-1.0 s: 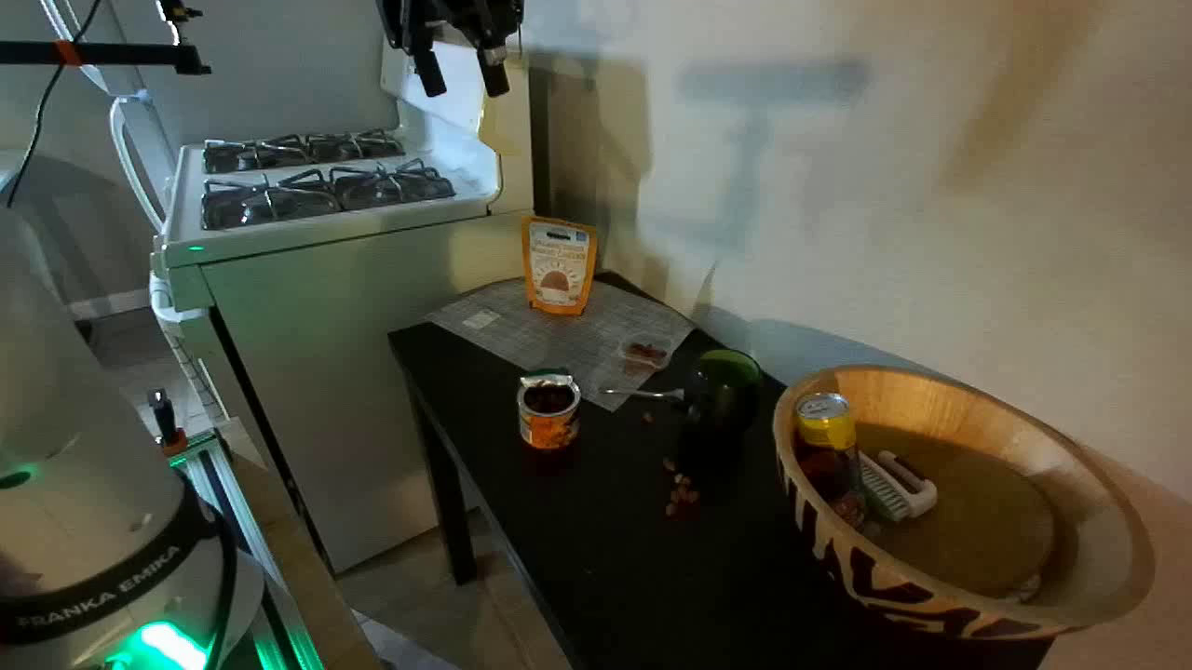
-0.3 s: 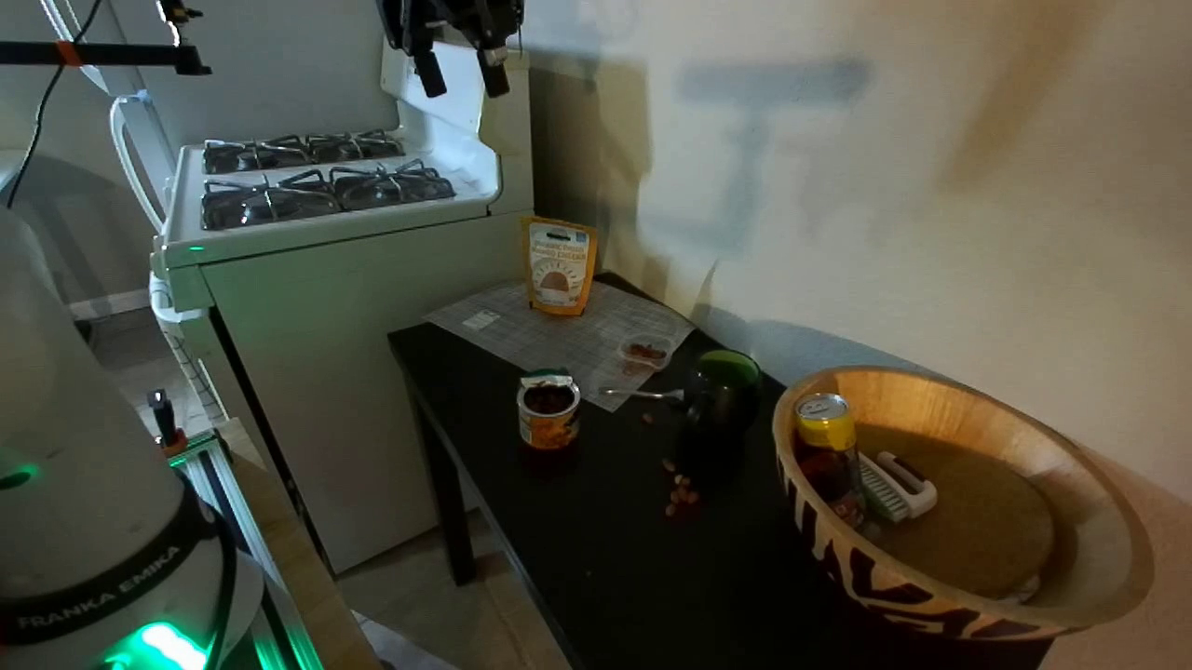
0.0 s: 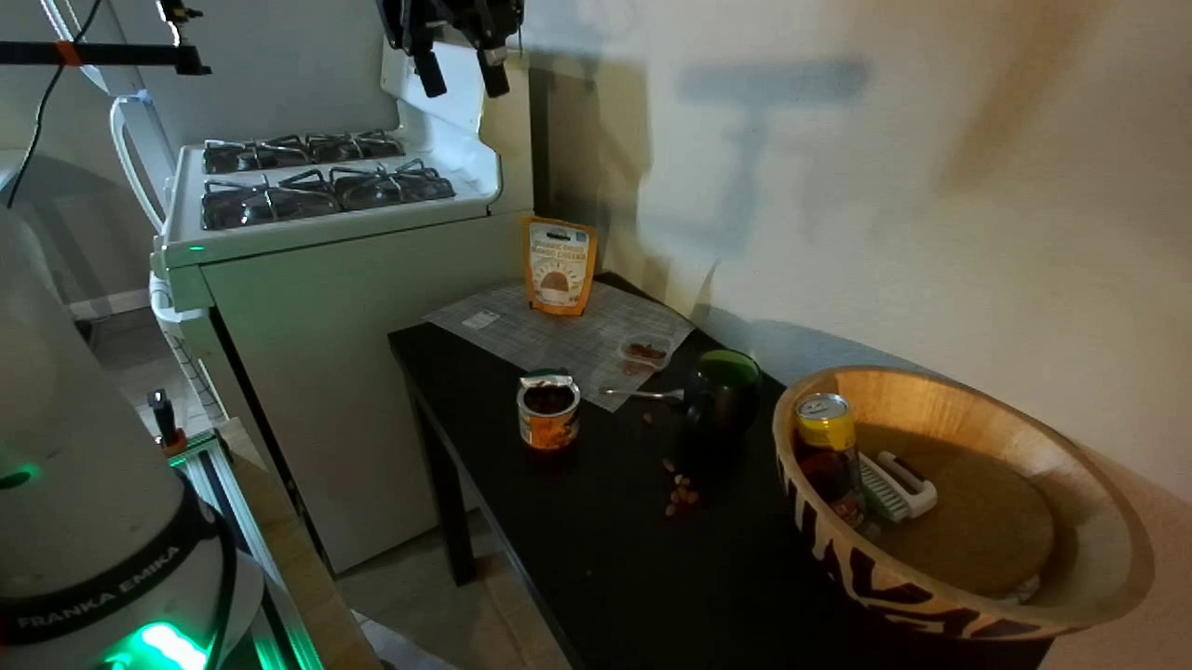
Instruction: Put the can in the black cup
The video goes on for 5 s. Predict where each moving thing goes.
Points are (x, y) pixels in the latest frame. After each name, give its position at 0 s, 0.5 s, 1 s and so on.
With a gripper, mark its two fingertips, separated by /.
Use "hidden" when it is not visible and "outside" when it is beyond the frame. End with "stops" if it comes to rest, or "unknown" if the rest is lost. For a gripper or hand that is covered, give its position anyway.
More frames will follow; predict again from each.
gripper: (502, 95)/(444, 97) (502, 95)/(444, 97) (502, 95)/(444, 97) (506, 94)/(448, 95) (622, 175)/(553, 167) (794, 265)/(715, 236) (885, 346)/(815, 297) (853, 367)/(813, 311) (827, 426)/(825, 374) (823, 417)/(843, 371) (808, 411)/(845, 379)

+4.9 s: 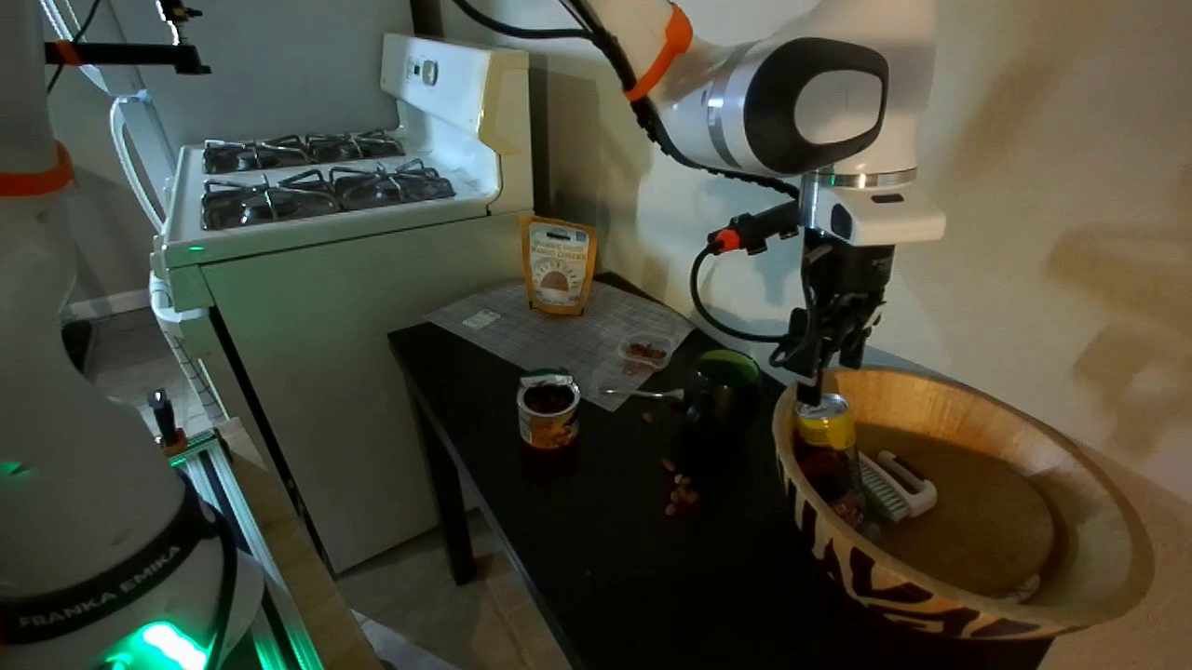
yellow and black drink can: (831, 458) (831, 458) (831, 458) (835, 434) (823, 342) (791, 264) (732, 290) (728, 330) (730, 336) (731, 342) (730, 357)
gripper: (811, 403)/(848, 369) (810, 431)/(843, 401) (815, 447)/(840, 423) (844, 432)/(865, 410) (885, 316)/(904, 290) (792, 247)/(803, 223) (740, 276)/(749, 255) (738, 313)/(747, 293) (752, 311)/(760, 291) (750, 321)/(757, 301) (740, 340)/(746, 320)

